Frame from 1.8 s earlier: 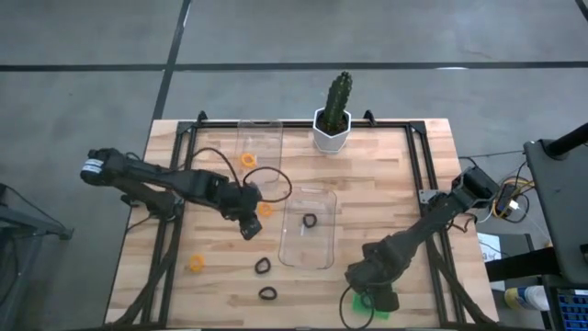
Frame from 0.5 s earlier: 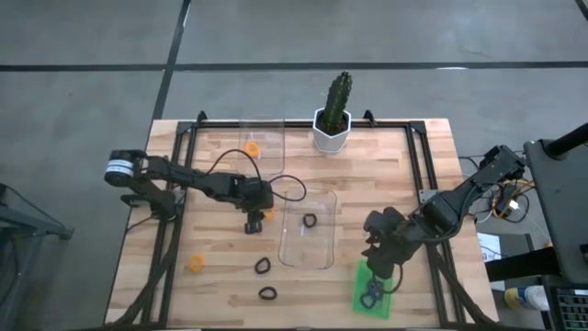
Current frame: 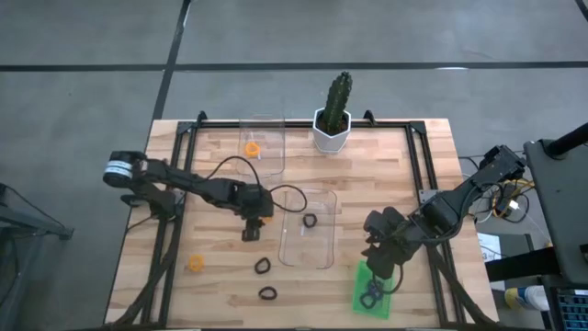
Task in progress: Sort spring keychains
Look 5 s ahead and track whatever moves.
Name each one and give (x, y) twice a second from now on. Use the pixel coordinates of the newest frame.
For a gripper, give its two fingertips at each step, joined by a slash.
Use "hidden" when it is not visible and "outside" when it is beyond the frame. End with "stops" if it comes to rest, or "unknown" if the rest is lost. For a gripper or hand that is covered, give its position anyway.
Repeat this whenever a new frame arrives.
orange spring keychain: (266, 215) (266, 214) hidden hidden hidden hidden hidden (269, 175) stops
robot's left gripper: (265, 216)/(264, 223) (265, 216)/(265, 223) (263, 217)/(263, 218) (265, 187)/(265, 187) (257, 154)/(257, 155) (249, 160)/(254, 166) (254, 215)/(258, 222) (256, 246)/(261, 253) (256, 260)/(260, 268) (255, 260)/(257, 262) (253, 250)/(253, 251)
robot's right gripper: (363, 253)/(367, 243) (362, 252)/(366, 242) (361, 251)/(365, 240) (360, 249)/(364, 239) (352, 250)/(357, 240) (351, 252)/(355, 242) (353, 253)/(354, 242) (355, 257)/(356, 247) (358, 260)/(358, 251) stops

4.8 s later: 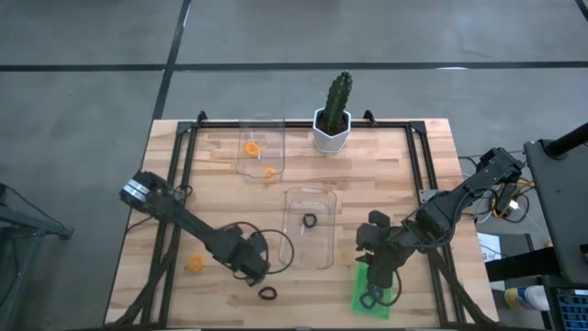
black spring keychain: (267, 293) (267, 293) (267, 293) (267, 293) (267, 293) (267, 293) (267, 293) hidden hidden (290, 225) (304, 209)
robot's left gripper: (251, 257)/(251, 257) (258, 235)/(258, 235) (291, 215)/(292, 216) (288, 234)/(292, 241) (260, 267)/(264, 275) (261, 276)/(265, 284) (264, 283)/(267, 292) (263, 280)/(263, 280) (254, 273)/(254, 273) (288, 217)/(288, 218) (289, 210)/(294, 218)

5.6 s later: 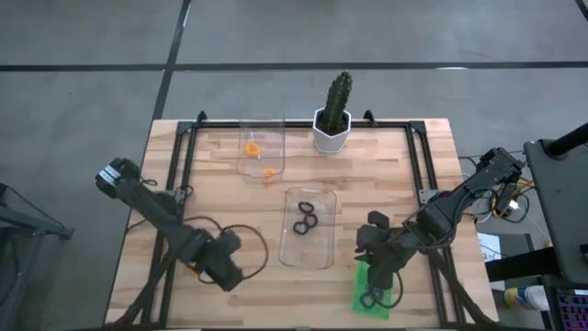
orange spring keychain: (196, 263) hidden hidden hidden hidden hidden hidden (286, 197) stops
robot's left gripper: (224, 260)/(230, 267) (200, 264)/(208, 269) (199, 265)/(207, 270) (204, 267)/(205, 268) (235, 222)/(235, 222) (244, 149)/(244, 149) (267, 154)/(270, 154) (261, 145)/(265, 146) (262, 170)/(265, 173) (254, 193)/(256, 197) (268, 195)/(268, 200)
robot's right gripper: (356, 259)/(356, 253) (356, 259)/(356, 254) (356, 259)/(356, 254) (356, 259)/(356, 254) (356, 259)/(356, 254) (355, 258)/(356, 254) (354, 260)/(355, 256) (355, 260)/(355, 256) (355, 259)/(355, 255) (353, 257)/(354, 254) (345, 264)/(346, 260)

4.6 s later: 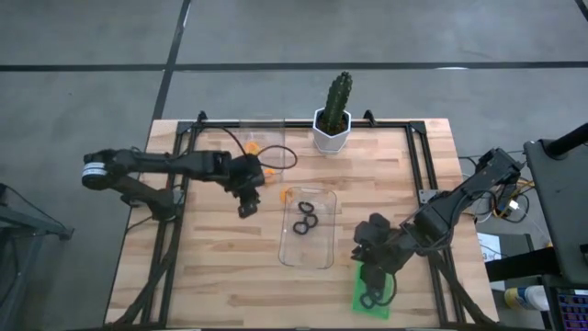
orange spring keychain: (286, 197) (286, 197) (286, 197) (286, 194) (286, 195) hidden hidden (286, 193) (285, 189) (283, 187) (282, 184)
robot's left gripper: (258, 195)/(259, 200) (269, 195)/(268, 201) (274, 191)/(273, 196) (281, 192)/(281, 192) (285, 194)/(285, 194) (283, 198)/(283, 198) (281, 197)/(281, 197) (285, 200)/(285, 200) (286, 195)/(286, 195) (285, 192)/(285, 192) (283, 192)/(283, 192)
robot's right gripper: (353, 258)/(353, 254) (342, 266)/(343, 263) (334, 271)/(336, 269) stops

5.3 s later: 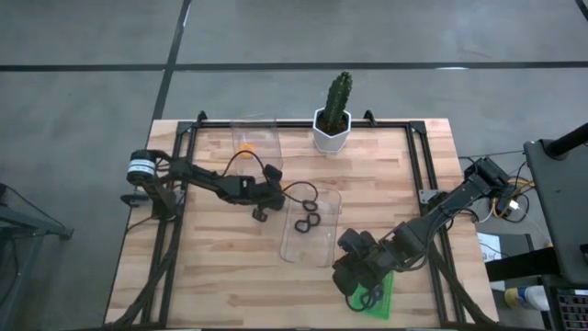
clear plastic container: (256, 146) (249, 154) (253, 165) stops
orange spring keychain: (245, 151) (236, 162) (240, 173) (242, 176) (242, 175) (242, 174) (242, 172) stops
robot's left gripper: (278, 194)/(278, 194) (273, 207)/(273, 207) (274, 216)/(274, 216) (269, 225)/(269, 225) (260, 238)/(260, 238) (264, 226)/(263, 231) (266, 221)/(264, 227) (267, 224)/(265, 230) (259, 218)/(257, 224) (267, 228)/(265, 234) (269, 220)/(268, 225)

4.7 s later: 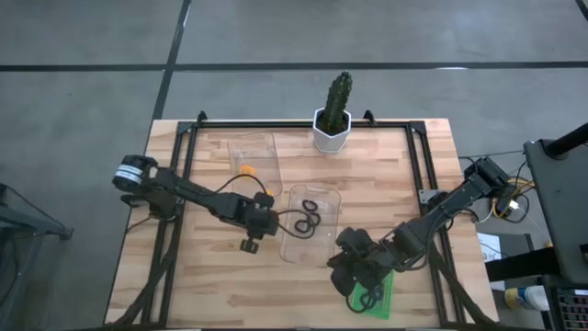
robot's left gripper: (268, 226)/(266, 231) (262, 218)/(260, 223) (268, 231)/(266, 237) (266, 223)/(265, 228) (266, 228)/(266, 230) (256, 223)/(256, 223) (254, 182)/(254, 182) (252, 158)/(254, 164) (247, 163)/(248, 168) (235, 177)/(235, 182) (238, 178)/(237, 183)
robot's right gripper: (328, 264)/(329, 261) (328, 264)/(329, 261) (325, 266)/(327, 263) (324, 266)/(326, 264) (323, 268)/(325, 265) (324, 269)/(325, 266) (321, 262)/(322, 260) (313, 248)/(314, 245) (313, 213)/(314, 211) (332, 204)/(332, 202) (351, 203)/(352, 201)

